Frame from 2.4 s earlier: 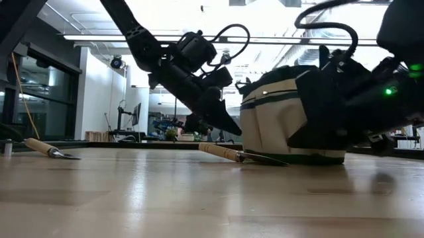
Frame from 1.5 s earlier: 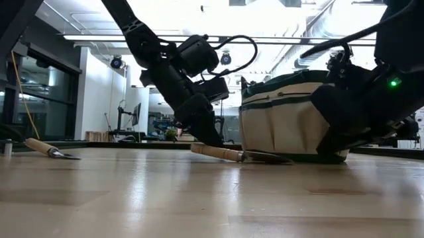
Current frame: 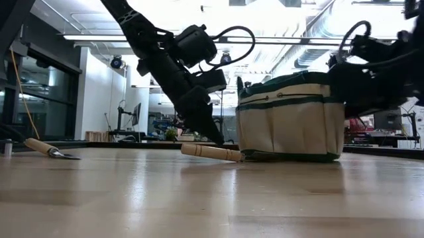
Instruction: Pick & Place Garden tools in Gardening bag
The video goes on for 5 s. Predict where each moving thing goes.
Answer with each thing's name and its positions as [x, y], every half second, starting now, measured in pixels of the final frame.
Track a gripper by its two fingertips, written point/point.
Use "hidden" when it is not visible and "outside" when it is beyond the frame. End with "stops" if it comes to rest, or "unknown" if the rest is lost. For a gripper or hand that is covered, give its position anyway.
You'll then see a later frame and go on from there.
beige and green gardening bag: [290, 118] [270, 119] [256, 120] [251, 120] stops
robot's left gripper: [220, 141]/[221, 141] [213, 144]/[213, 144] [195, 127]/[195, 127] [156, 122]/[155, 122] [99, 129]/[94, 131] [54, 132]/[46, 134] [48, 137]/[27, 142] [59, 134]/[28, 143] [68, 136]/[40, 144] [63, 144]/[34, 148] [59, 147]/[40, 149]
robot's right gripper: [340, 114]/[340, 114] [316, 111]/[316, 111] [297, 117]/[297, 117] [302, 117]/[302, 117] [307, 96]/[312, 96] [313, 95]/[321, 97] stops

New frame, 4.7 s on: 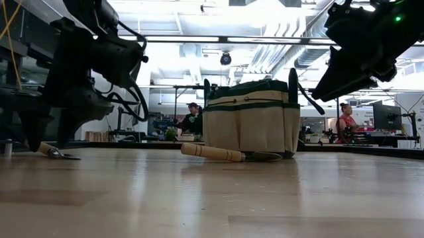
trowel with plain wooden handle: [52, 151] [52, 151] [48, 151] [48, 151] [47, 148] [52, 131] [128, 57] hidden hidden hidden hidden
robot's left gripper: [60, 145]/[36, 148] [58, 148]/[40, 150] [50, 154]/[30, 156] [42, 157]/[29, 159] [38, 157]/[31, 157] [52, 135]/[45, 134] [140, 60]/[135, 53] outside outside outside outside
robot's right gripper: [315, 96]/[322, 98] [315, 97]/[322, 99] [314, 96]/[322, 98] [314, 96]/[322, 98] [314, 96]/[322, 98] [315, 97]/[321, 100] [297, 51]/[296, 59] outside outside outside outside

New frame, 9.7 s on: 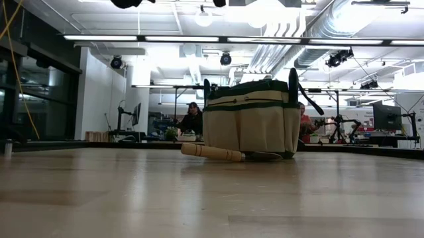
trowel with plain wooden handle: hidden hidden hidden hidden [252, 17] [250, 25] stops
robot's left gripper: outside outside outside outside [255, 24]/[256, 17] [252, 32]/[253, 25] stops
robot's right gripper: outside outside outside outside [279, 21]/outside [270, 37]/[261, 11] [259, 45]/[249, 21] [257, 41]/[250, 23] [247, 50]/[242, 36] [245, 45]/[240, 32] [245, 45]/[240, 31]

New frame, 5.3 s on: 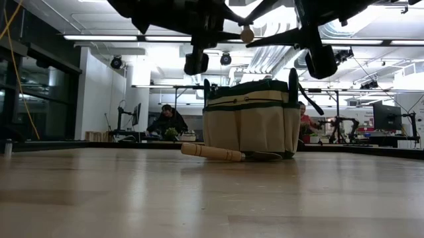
trowel with plain wooden handle: [246, 30] [248, 26] [250, 27] [254, 31] [266, 33] [283, 34] [286, 26] [280, 13] [286, 29] [278, 63] [269, 67]
robot's left gripper: [248, 33]/[250, 25] [250, 31]/[251, 23] [252, 30]/[253, 22] [251, 36]/[254, 24] [250, 39]/[255, 18] [247, 19]/outside outside outside outside outside outside
robot's right gripper: [246, 47]/[240, 30] [245, 44]/[239, 26] [246, 43]/[241, 29] [244, 40]/[241, 30] [245, 43]/[243, 36] [253, 14]/[254, 9] outside outside outside [255, 22]/[260, 24] [253, 24]/[258, 25]

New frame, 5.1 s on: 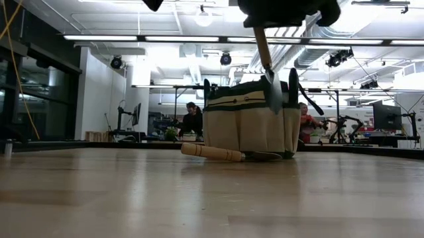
trowel with plain wooden handle: [267, 66] [261, 65] [257, 66] [258, 74] [259, 82] [260, 89] [261, 95] stops
robot's left gripper: outside [178, 3]/outside [161, 43]/[153, 31] [154, 54]/[146, 41] [155, 51]/[147, 38] [155, 51]/[147, 38] [156, 54]/[148, 40] stops
robot's right gripper: [249, 24]/[254, 25] [244, 33]/[249, 33] [238, 27]/[242, 27] [243, 38]/[248, 38] [249, 47]/[254, 48] [252, 56]/[257, 56] [253, 59]/[258, 60] [251, 61]/[257, 62] [250, 62]/[256, 63] [246, 60]/[260, 63] [248, 53]/[268, 55]

